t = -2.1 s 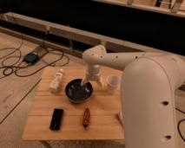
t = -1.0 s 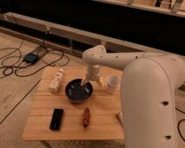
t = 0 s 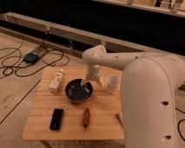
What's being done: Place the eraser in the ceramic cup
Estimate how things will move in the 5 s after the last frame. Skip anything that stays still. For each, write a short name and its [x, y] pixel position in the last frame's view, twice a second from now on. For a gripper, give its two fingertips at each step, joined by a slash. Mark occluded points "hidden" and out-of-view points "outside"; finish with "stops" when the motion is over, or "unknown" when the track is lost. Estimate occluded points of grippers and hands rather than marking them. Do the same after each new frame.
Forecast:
black eraser: [57, 119] [57, 119] [57, 119] [57, 119] [57, 119] [57, 119] [57, 119] [57, 119] [57, 118] [58, 117] [53, 107]
robot's right gripper: [83, 87]/[101, 89] [82, 87]/[101, 89] [74, 92]/[93, 93] [61, 103]/[83, 103] [51, 111]/[73, 109] [46, 119]/[68, 114] [46, 121]/[67, 115] [47, 120]/[66, 114] [53, 117]/[62, 115] [59, 113]/[60, 112] [55, 104]/[56, 104]

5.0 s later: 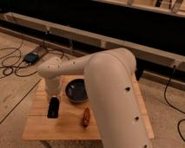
black eraser: [53, 107] [63, 90] [77, 75] [90, 68] [100, 65] [107, 66] [112, 69] [115, 73] [114, 75] [114, 76] [115, 78]
robot's right gripper: [55, 104]/[56, 104] [64, 85]/[65, 85] [79, 72]/[80, 73] [93, 64]/[95, 64] [103, 61]/[104, 61] [111, 62]/[112, 62] [117, 63]/[118, 64] [118, 68]/[120, 68] [118, 70]/[119, 71] [116, 71]/[118, 71] [113, 71]/[123, 73]

